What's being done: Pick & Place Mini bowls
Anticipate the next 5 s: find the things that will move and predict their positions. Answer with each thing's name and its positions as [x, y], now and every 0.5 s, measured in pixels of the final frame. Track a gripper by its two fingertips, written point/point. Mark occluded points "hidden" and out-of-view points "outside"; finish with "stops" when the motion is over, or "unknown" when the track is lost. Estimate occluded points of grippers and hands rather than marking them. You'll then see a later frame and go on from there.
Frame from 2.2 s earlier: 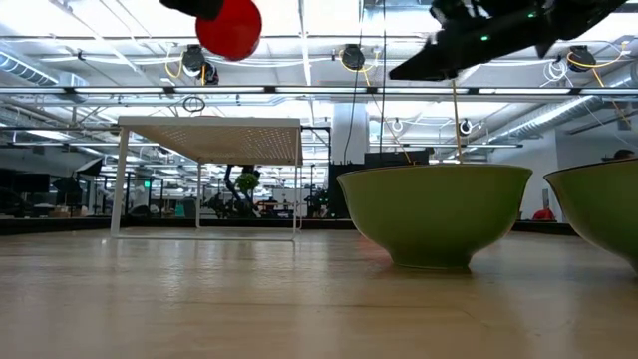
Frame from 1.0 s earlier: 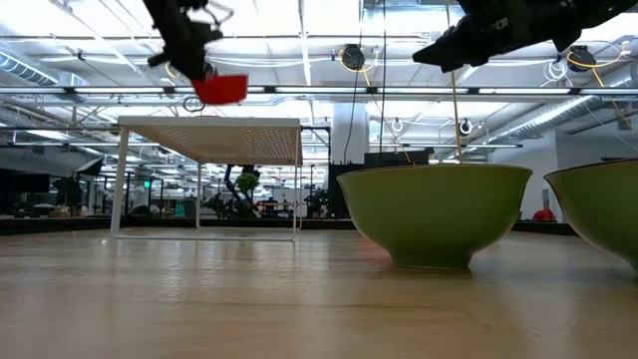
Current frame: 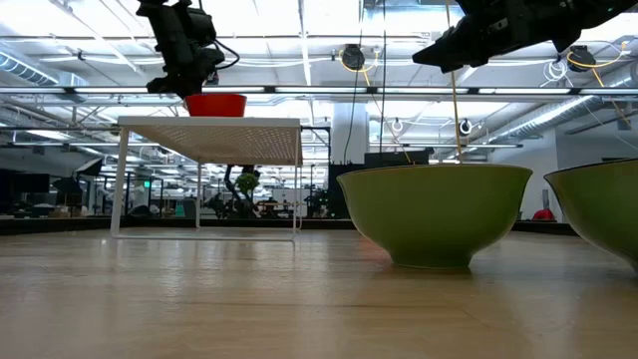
small red bowl: [215, 107] [215, 110] [215, 111] [215, 113] [211, 118] stops
robot's left gripper: [200, 113]/[200, 113] [201, 114]/[201, 114] [200, 114]/[200, 114] [199, 115]/[201, 114] [204, 114]/[212, 110] [210, 101]/[218, 97] [237, 78]/[237, 78] [222, 108]/[222, 108] [224, 98]/[224, 98] [230, 12]/[230, 12] [244, 17]/[244, 17]
robot's right gripper: [418, 55]/[418, 55] [418, 55]/[418, 55] [418, 55]/[418, 55] [418, 55]/[418, 55] [418, 55]/[418, 55] [418, 56]/[418, 56] [417, 65]/[417, 65] [418, 68]/[418, 68] [417, 67]/[417, 67] [417, 67]/[417, 67] [415, 60]/[415, 60]

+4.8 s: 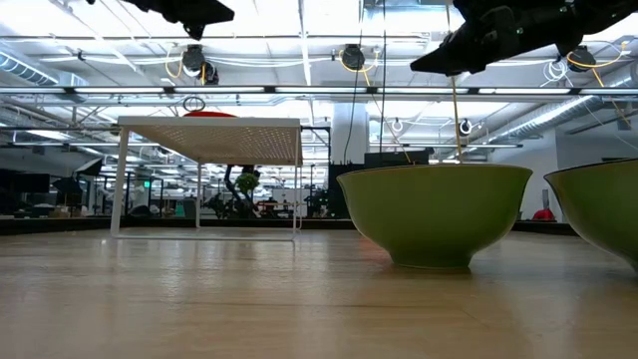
robot's left gripper: [235, 18]/[235, 18] [235, 19]/[235, 19] [241, 23]/[242, 20] [254, 60]/[256, 60] stops
robot's right gripper: [416, 63]/[416, 63] [412, 72]/[413, 73] [407, 152]/[420, 152] [407, 194]/[421, 193] [419, 202]/[433, 200] [404, 195]/[419, 195] [408, 199]/[420, 200] [425, 204]/[438, 200] [430, 209]/[443, 205] [430, 210]/[440, 209] [434, 210]/[435, 209]

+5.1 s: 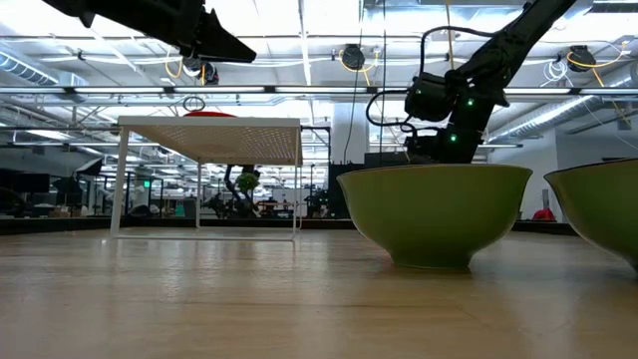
small red bowl: hidden hidden hidden [369, 136] [367, 88] [369, 75] [357, 61] [325, 47] [294, 33] [255, 47] [217, 84]
robot's left gripper: [254, 57]/[257, 56] [254, 58]/[257, 56] [254, 59]/[256, 57] [279, 78]/[282, 79] [305, 52]/[314, 50] [338, 66]/[348, 65] [327, 62]/[340, 61] [324, 65]/[334, 65] [301, 29]/[301, 29] [213, 25]/[213, 25] [203, 94]/[203, 94]
robot's right gripper: [433, 208]/[433, 208] [411, 191]/[411, 191] [396, 159]/[396, 159] [371, 113]/[371, 113] [398, 45]/[398, 45] [395, 40]/[395, 40] [393, 39]/[393, 39] [391, 40]/[391, 40] [383, 51]/[387, 47] [393, 66]/[405, 58] [403, 62]/[414, 56]

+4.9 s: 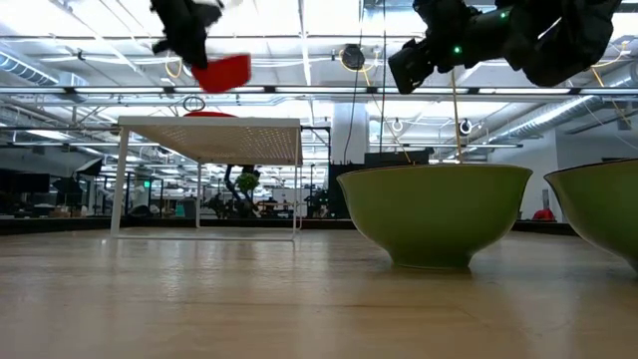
small red bowl: [221, 73] [209, 110] [208, 114] [208, 114] [208, 114] [208, 114] [208, 113] [206, 110] [206, 110] [206, 115] [206, 120]
robot's left gripper: [207, 78]/[207, 78] [196, 109]/[196, 109] [194, 111]/[198, 108] [199, 87]/[206, 84] [227, 59]/[227, 59] [215, 107]/[215, 107] [209, 82]/[209, 82] [199, 115]/[200, 115] [226, 72]/[226, 72] [232, 102]/[232, 102] [224, 62]/[225, 61]
robot's right gripper: [398, 63]/[409, 56] [407, 65]/[418, 58] [407, 64]/[418, 58] [407, 65]/[417, 59] stops

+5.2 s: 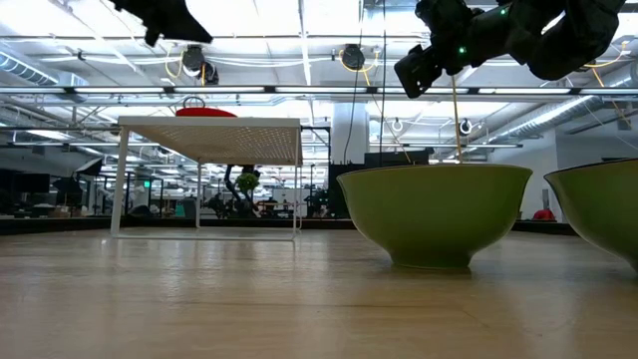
robot's left gripper: [212, 40]/[212, 40] [190, 30]/[192, 25] [165, 124]/[167, 123] [189, 142]/[190, 141] [200, 138]/[201, 138] [203, 131]/[205, 131] [198, 129]/[200, 130] [197, 124]/[199, 125] [206, 57]/[207, 56] outside outside
robot's right gripper: [407, 69]/[418, 62] [403, 65]/[413, 58] [402, 64]/[413, 57] [402, 64]/[413, 57] [402, 64]/[413, 57] [402, 64]/[413, 57] [402, 64]/[413, 57] [402, 64]/[413, 57] [401, 61]/[411, 54] outside outside

